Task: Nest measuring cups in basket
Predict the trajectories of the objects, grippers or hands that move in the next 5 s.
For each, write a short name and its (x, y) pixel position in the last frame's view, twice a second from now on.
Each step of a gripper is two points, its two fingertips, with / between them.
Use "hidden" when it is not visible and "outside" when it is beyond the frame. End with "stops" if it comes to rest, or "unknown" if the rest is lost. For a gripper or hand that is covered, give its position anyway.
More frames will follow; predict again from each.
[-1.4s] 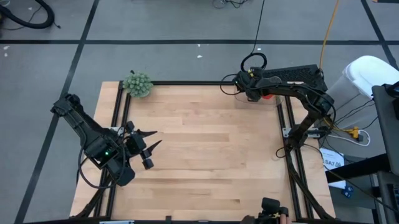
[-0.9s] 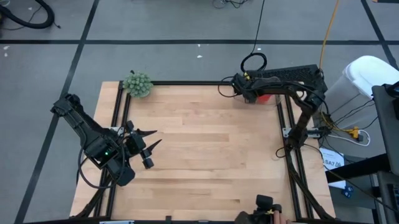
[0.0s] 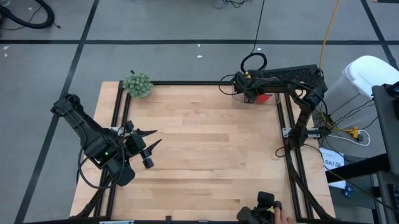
robot's left gripper: (158, 131)/(163, 139) (158, 131)/(163, 139) (158, 131)/(162, 139) (158, 131)/(163, 139) (158, 131)/(163, 139) (159, 128)/(164, 136) (164, 126)/(169, 134) (168, 122)/(173, 130) (171, 124)/(176, 132) (171, 124)/(176, 132) (171, 128)/(175, 137)
robot's right gripper: (251, 84)/(251, 83) (250, 87)/(250, 83) (249, 86)/(251, 79) (249, 84)/(252, 76) (249, 86)/(252, 78) (256, 89)/(260, 82) (259, 91)/(264, 86) (256, 103)/(259, 96) (260, 119)/(260, 118) (260, 111)/(260, 111) (262, 108)/(262, 108)

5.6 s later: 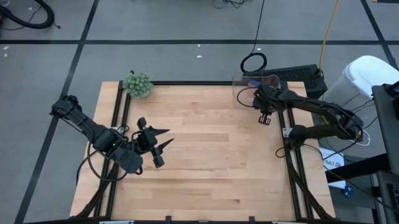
robot's left gripper: (171, 130)/(175, 139) (170, 127)/(174, 136) (159, 124)/(162, 133) (153, 131)/(154, 136) (155, 135)/(155, 135) (160, 131)/(160, 131) (161, 128)/(161, 128) (163, 126)/(163, 126) (159, 125)/(159, 125) stops
robot's right gripper: (262, 109)/(262, 109) (256, 113)/(256, 113) (265, 108)/(265, 108) (266, 118)/(266, 118) (259, 124)/(259, 124) (248, 129)/(248, 129) (249, 124)/(249, 124) (248, 126)/(248, 126) (247, 128)/(247, 128) stops

